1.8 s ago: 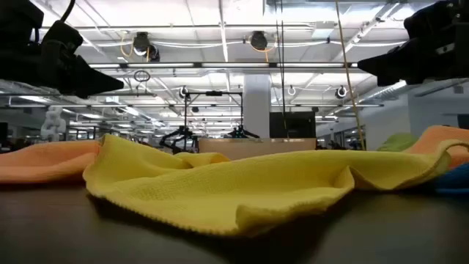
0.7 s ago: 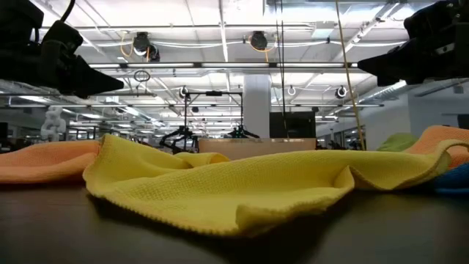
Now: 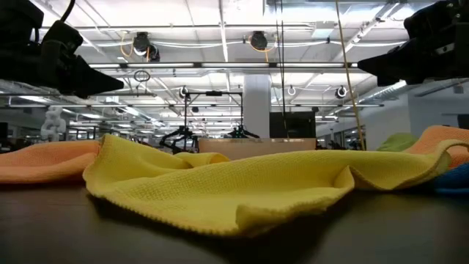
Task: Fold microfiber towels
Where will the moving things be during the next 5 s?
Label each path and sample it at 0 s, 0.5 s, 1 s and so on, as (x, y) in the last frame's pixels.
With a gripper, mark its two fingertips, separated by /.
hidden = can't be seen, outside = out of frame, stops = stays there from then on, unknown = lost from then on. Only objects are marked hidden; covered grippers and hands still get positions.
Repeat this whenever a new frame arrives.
left gripper: (123, 84)/(122, 87) (123, 84)/(122, 87) (123, 84)/(122, 87) (123, 84)/(122, 87) (124, 75)/(124, 78) (127, 68)/(128, 71) (127, 80)/(130, 82) (115, 113)/(124, 113) (103, 145)/(118, 144) (106, 142)/(116, 142) (108, 134)/(112, 133)

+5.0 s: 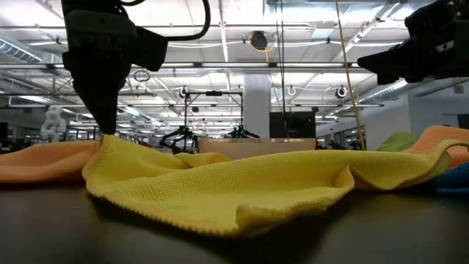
yellow microfiber towel: (238, 183) (238, 183) (238, 183) (235, 181) (231, 178) (224, 168) (218, 157) stops
left gripper: (108, 134)/(112, 133) (103, 145)/(112, 145) (98, 153)/(107, 153) (120, 121)/(127, 120) (143, 89)/(147, 88) (159, 45)/(162, 44) (170, 11)/(174, 11) (180, 10)/(184, 9) stops
right gripper: (358, 61)/(358, 64) (358, 61)/(358, 64) (358, 61)/(358, 64) (358, 61)/(358, 64) (358, 61)/(358, 64) (360, 37)/(368, 61) (355, 24)/(373, 67) (336, 62)/(362, 95) (294, 101)/(327, 116) (250, 134)/(278, 134) (230, 160)/(256, 155)

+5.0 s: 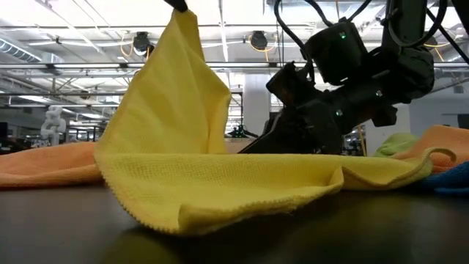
yellow microfiber towel: (216, 155) (214, 154) (212, 156) (211, 156) (208, 146) (205, 144) (204, 143) (204, 142) (203, 140) (197, 121) (194, 105)
left gripper: (182, 11)/(186, 10) (182, 12)/(186, 10) (181, 12)/(185, 10) (180, 12)/(185, 10) (180, 11)/(185, 10) (180, 10)/(185, 8) (182, 6)/(186, 5) (187, 0)/(190, 0) (186, 0)/(190, 0) outside outside
right gripper: (230, 160)/(256, 155) (234, 165)/(254, 160) (225, 163)/(241, 160) (231, 165)/(247, 162) (235, 170)/(252, 164) (232, 164)/(243, 159) (227, 159)/(232, 157) (225, 167)/(228, 165) (242, 117)/(244, 115) (267, 47)/(269, 45) outside

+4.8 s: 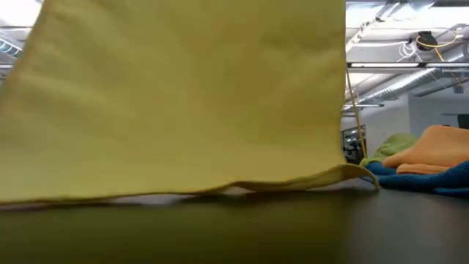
yellow microfiber towel: (188, 98) (203, 114) (218, 130) (227, 143) (227, 149) (229, 155) (238, 166) (236, 168) (230, 172) stops
left gripper: outside outside outside (133, 88)/(137, 85) (111, 106)/(116, 103) (101, 119)/(110, 114) (107, 110)/(120, 96) (143, 132)/(151, 130) (154, 143)/(164, 141) (191, 103)/(193, 101) (204, 90)/(205, 88)
right gripper: outside outside outside (322, 86)/(320, 82) (346, 110)/(343, 106) (369, 120)/(362, 115) (374, 124)/(359, 117) (317, 140)/(314, 137) (304, 149)/(299, 147) (303, 123)/(300, 120) (315, 118)/(312, 114)

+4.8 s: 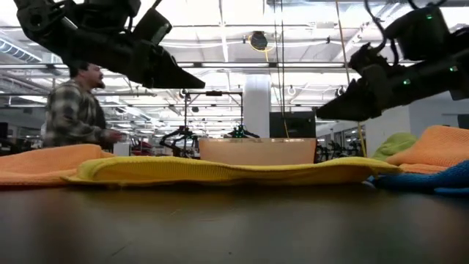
left gripper: (204, 87)/(204, 84) (205, 96)/(207, 94) (207, 105)/(209, 103) (213, 116)/(215, 114) (233, 132)/(236, 129) (240, 140)/(244, 137) (241, 140)/(245, 137) (235, 135)/(238, 133) (230, 138)/(233, 135) (229, 136)/(233, 132) (234, 126)/(238, 122)
right gripper: (319, 117)/(316, 112) (310, 121)/(307, 117) (301, 126)/(299, 122) (296, 133)/(294, 129) (303, 145)/(301, 141) (304, 149)/(301, 144) (297, 147)/(295, 144) (282, 154)/(279, 149) (281, 150)/(278, 143) (286, 146)/(282, 139) (294, 148)/(289, 140)

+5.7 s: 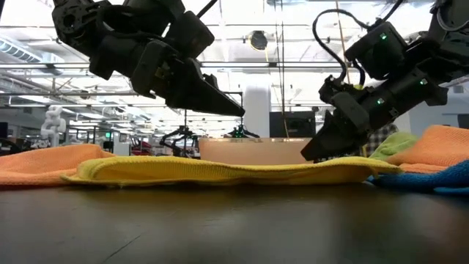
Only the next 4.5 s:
left gripper: (242, 115)/(245, 111) (244, 114)/(246, 111) (245, 111)/(248, 108) (246, 109)/(249, 105) (246, 107)/(249, 103) (250, 110)/(253, 105) (259, 121)/(262, 115) (281, 148)/(285, 144) (284, 150)/(288, 145) (277, 142)/(280, 138)
right gripper: (307, 158)/(301, 153) (309, 162)/(303, 156) (310, 163)/(304, 158) (312, 164)/(306, 160) (313, 166)/(309, 163) (310, 163)/(306, 160) (298, 152)/(295, 149) (289, 141)/(286, 137) (288, 138)/(285, 135) (288, 137)/(296, 137)

